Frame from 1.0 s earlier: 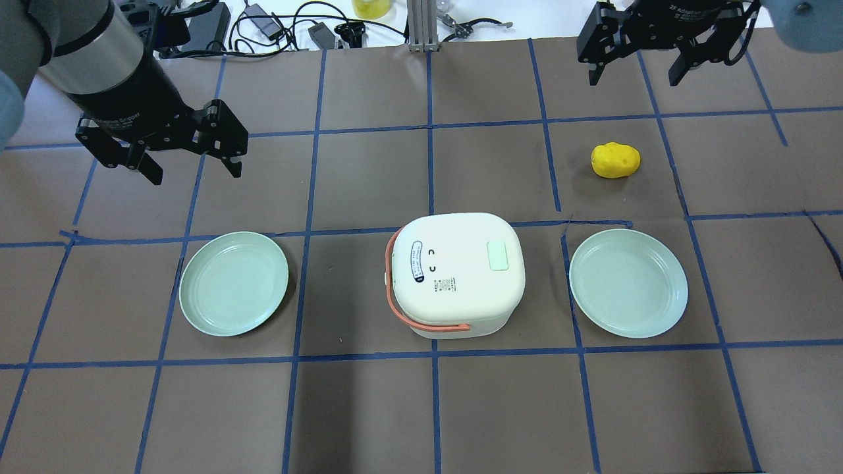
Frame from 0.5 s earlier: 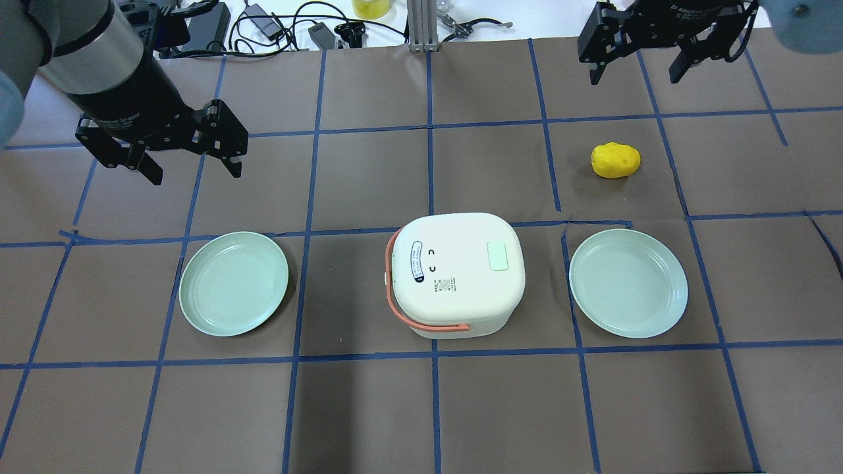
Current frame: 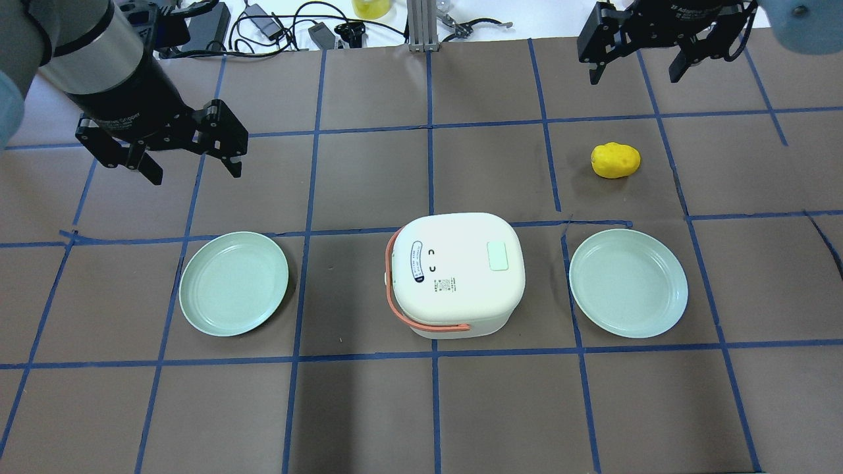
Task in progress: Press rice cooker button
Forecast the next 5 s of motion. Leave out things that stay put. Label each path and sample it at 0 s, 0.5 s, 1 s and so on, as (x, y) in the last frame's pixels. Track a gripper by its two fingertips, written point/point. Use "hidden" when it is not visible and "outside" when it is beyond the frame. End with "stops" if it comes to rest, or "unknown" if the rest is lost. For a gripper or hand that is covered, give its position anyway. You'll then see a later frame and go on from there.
robot's right gripper: (596, 77)/(670, 76) (597, 78)/(671, 77) (597, 78)/(671, 77) (596, 79)/(666, 79) (591, 107)/(611, 107) (537, 176)/(537, 176) (511, 233)/(511, 233) (507, 254)/(507, 254) (498, 259)/(498, 259) (498, 252)/(500, 251) (504, 167)/(560, 170)

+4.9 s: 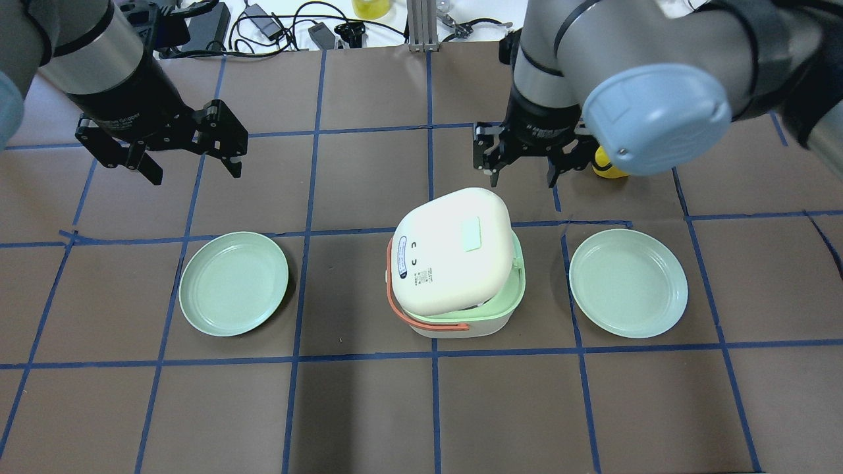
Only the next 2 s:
robot's right gripper: (499, 180)/(548, 181) (554, 103)/(624, 105) (591, 77)/(663, 79) (595, 78)/(667, 79) (599, 84)/(670, 77)

